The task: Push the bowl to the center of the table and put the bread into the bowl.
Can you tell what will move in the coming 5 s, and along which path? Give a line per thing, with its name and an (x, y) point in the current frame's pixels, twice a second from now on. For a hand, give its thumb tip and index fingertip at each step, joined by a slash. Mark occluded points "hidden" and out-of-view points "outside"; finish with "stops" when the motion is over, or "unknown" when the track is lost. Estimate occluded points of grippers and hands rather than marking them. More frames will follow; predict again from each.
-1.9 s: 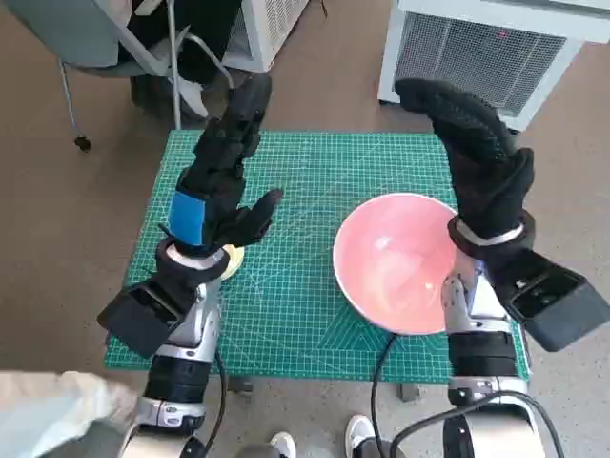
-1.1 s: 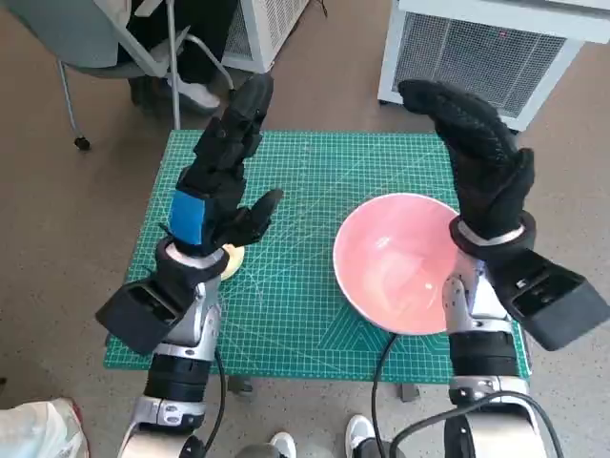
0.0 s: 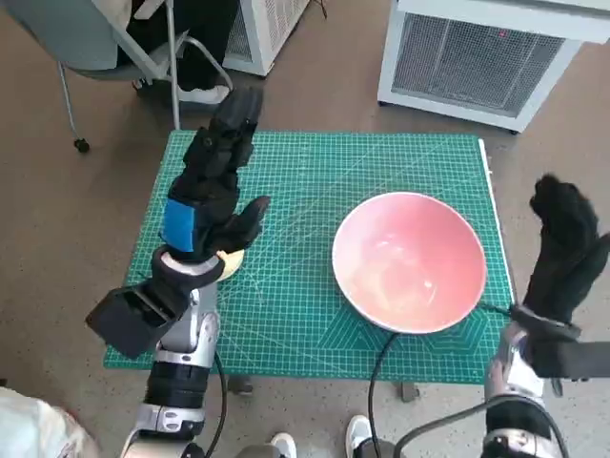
pink bowl: (409, 264) (409, 264) (407, 262) (395, 250) (366, 232) (352, 226) (344, 222) stops
hand on the left: (266, 198)/(256, 90) (260, 198)/(253, 94) (258, 197)/(249, 92) (250, 200)/(238, 95) (242, 202)/(227, 100) (229, 217)/(211, 121) (198, 242)/(191, 147) (160, 288)/(175, 201) (143, 326)/(182, 249) (153, 329)/(192, 265) (164, 332)/(201, 280)
hand on the right: (608, 238)/(547, 178) (565, 252)/(509, 217) (532, 239)/(484, 215) (516, 215)/(471, 194) (499, 180)/(456, 161) (483, 155)/(440, 141) (496, 131)/(448, 115) (531, 120)/(447, 65) (542, 151)/(428, 75) (545, 154)/(428, 79) (547, 158)/(427, 82)

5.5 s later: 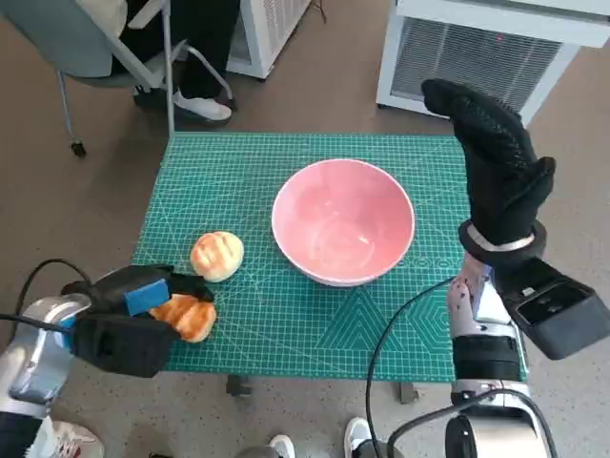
long striped bread roll: (176, 314) (163, 288) (180, 238) (261, 193) (319, 189) (340, 207) (348, 219) (342, 232) stops
hand on the left: (174, 335)/(211, 296) (162, 312)/(198, 267) (174, 268)/(214, 218) (251, 220)/(295, 177) (306, 210)/(354, 176) (312, 217)/(368, 179) (300, 224)/(363, 162) (232, 230)/(278, 152) (199, 248)/(234, 171) (204, 264)/(236, 196) (212, 269)/(254, 224)
hand on the right: (549, 161)/(427, 86) (551, 161)/(429, 85) (556, 161)/(432, 86) (562, 163)/(437, 86) (561, 167)/(435, 88) (561, 173)/(436, 92) (564, 177)/(439, 94) (562, 178)/(437, 96) (552, 177)/(430, 99) (546, 174)/(424, 100) (553, 173)/(428, 100)

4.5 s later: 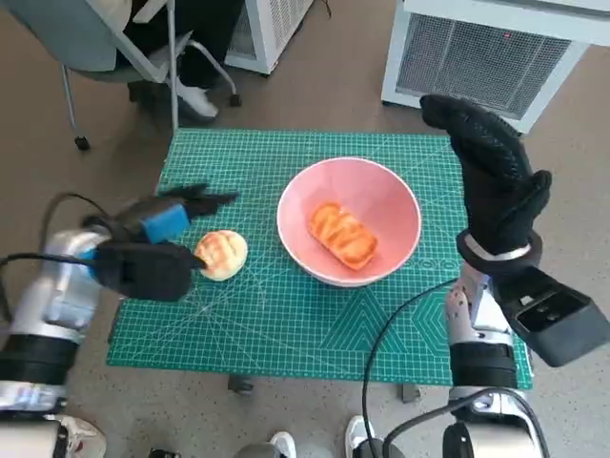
round bread bun: (218, 256) (218, 256) (217, 251) (251, 232) (285, 213) (318, 194) (320, 238) (323, 250) stops
hand on the left: (204, 264)/(236, 196) (212, 269)/(254, 224) (219, 266)/(251, 235) (252, 252)/(285, 220) (285, 238)/(320, 206) (317, 224)/(355, 192) (311, 251)/(364, 204) (330, 222)/(374, 131) (321, 180)/(308, 50) (309, 166)/(273, 24) (305, 167)/(272, 28)
hand on the right: (546, 174)/(424, 100) (553, 173)/(428, 100) (558, 172)/(430, 97) (556, 172)/(429, 98) (555, 172)/(428, 99) (554, 173)/(427, 100) (560, 174)/(432, 98) (569, 172)/(438, 92) (572, 157)/(441, 75) (575, 142)/(441, 57) (573, 134)/(435, 47)

